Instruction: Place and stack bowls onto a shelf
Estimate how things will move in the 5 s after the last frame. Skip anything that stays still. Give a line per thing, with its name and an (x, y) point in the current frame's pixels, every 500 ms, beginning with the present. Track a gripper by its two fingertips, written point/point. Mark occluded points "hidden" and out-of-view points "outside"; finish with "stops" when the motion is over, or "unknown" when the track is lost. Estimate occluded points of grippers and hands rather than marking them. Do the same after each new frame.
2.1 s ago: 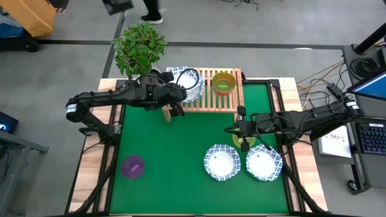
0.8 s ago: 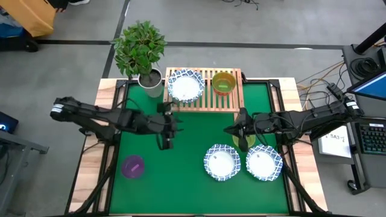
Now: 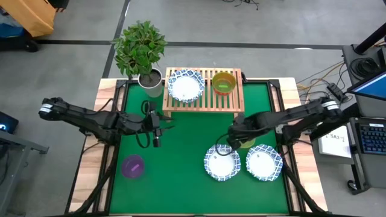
translucent yellow bowl: (244, 138) (244, 138) (244, 138) (245, 136) (242, 133) (237, 127) (229, 104) (224, 84) (225, 79) (224, 80) (224, 83)
robot's right gripper: (240, 137)/(240, 137) (232, 138)/(236, 135) (230, 139)/(233, 136) (231, 138)/(233, 137) (232, 138)/(232, 138) (228, 140)/(228, 140) (220, 132)/(220, 132) (221, 94)/(221, 94) (223, 89)/(223, 89) stops

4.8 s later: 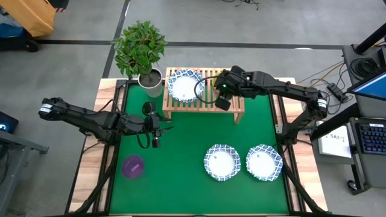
blue-patterned white paper bowl: (222, 162) (222, 162) (222, 162) (222, 162) (222, 162) (222, 162) (222, 162) (223, 162) (209, 159) (194, 121) (192, 75)
robot's left gripper: (172, 121)/(173, 126) (172, 121)/(173, 126) (172, 121)/(173, 126) (172, 121)/(173, 126) (172, 121)/(173, 127) (172, 121)/(173, 127) (172, 121)/(173, 127) (172, 121)/(173, 127) (172, 121)/(173, 127) (166, 123)/(166, 129) (164, 123)/(164, 129)
robot's right gripper: (220, 89)/(221, 86) (220, 101)/(221, 98) (218, 132)/(218, 129) (224, 147)/(224, 144) (225, 149)/(225, 146) (224, 146)/(224, 145) (224, 148)/(225, 142) (224, 148)/(224, 146) (210, 148)/(210, 148) (201, 104)/(201, 104) (207, 64)/(207, 64)

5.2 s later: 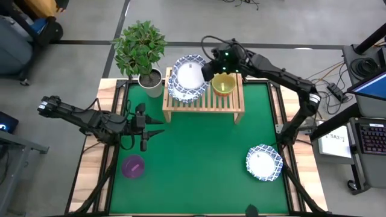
blue-patterned white paper bowl: (191, 74) (191, 80) (191, 80) (188, 83) stops
robot's left gripper: (164, 123)/(164, 129) (164, 124)/(164, 129) (164, 124)/(164, 129) (164, 124)/(164, 130) (164, 124)/(164, 130) (163, 124)/(164, 130) (166, 127)/(167, 133) (162, 145)/(164, 149) (148, 165)/(152, 168) (141, 169)/(145, 172) (142, 168)/(145, 171)
robot's right gripper: (205, 65)/(205, 65) (200, 67)/(203, 65) (201, 66)/(204, 64) (200, 70)/(200, 70) (199, 71)/(201, 70) (199, 72)/(201, 69) (206, 113)/(207, 111) (221, 123)/(221, 121) (223, 123)/(223, 121) stops

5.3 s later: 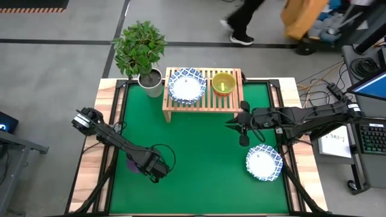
translucent purple bowl: (138, 162) (171, 143) (200, 120) (214, 80) (220, 71) (224, 75) (224, 78) (224, 81) stops
robot's left gripper: (144, 170)/(144, 170) (167, 164)/(167, 164) (198, 134)/(198, 134) (213, 94)/(213, 94) (221, 84)/(221, 84) (225, 87)/(225, 87) (225, 86)/(225, 86) (223, 83)/(225, 87) (216, 99)/(217, 104) (212, 114)/(212, 119) (194, 118)/(195, 124)
robot's right gripper: (225, 126)/(225, 123) (228, 125)/(228, 123) (235, 124)/(235, 122) (238, 125)/(238, 123) (238, 125)/(237, 123) (238, 125)/(237, 123) (238, 125)/(238, 123) (238, 125)/(238, 123) (238, 125)/(237, 123) (232, 135)/(232, 133) (233, 145)/(233, 143)

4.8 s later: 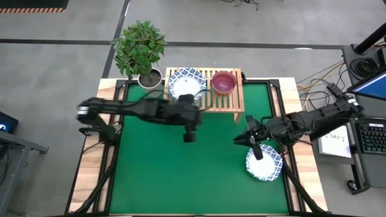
blue-patterned white paper bowl: (264, 162) (264, 162) (264, 162) (262, 162) (237, 156) (201, 136) (195, 104) (189, 72) (186, 79) stops
robot's left gripper: (203, 116)/(203, 122) (183, 120)/(183, 126) (174, 120)/(174, 126) (172, 122)/(173, 128) (172, 122)/(173, 128) (172, 122)/(172, 128) (172, 122)/(172, 128) (165, 120)/(165, 126) (163, 120)/(163, 126) stops
robot's right gripper: (233, 142)/(233, 141) (239, 149)/(240, 148) (246, 164)/(251, 160) (246, 164)/(250, 161) (230, 171)/(230, 171) (204, 149)/(204, 149) (197, 101)/(197, 101) (189, 88)/(189, 87) (187, 88)/(188, 83) (188, 105)/(189, 100) (178, 85)/(178, 85)

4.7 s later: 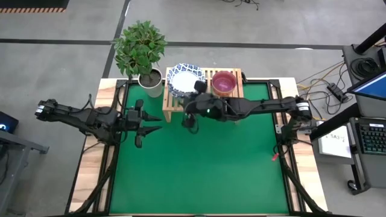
robot's left gripper: (162, 120)/(162, 126) (162, 120)/(162, 126) (162, 121)/(162, 126) (155, 120)/(155, 126) (146, 117)/(146, 122) (142, 113)/(143, 118) (146, 115)/(146, 119) (149, 119)/(150, 123) stops
robot's right gripper: (180, 101)/(181, 97) (179, 86)/(179, 86) (181, 90)/(181, 90) (209, 113)/(209, 113) (230, 117)/(230, 117) (238, 119)/(238, 119) (244, 121)/(244, 121) (245, 124)/(245, 124) stops

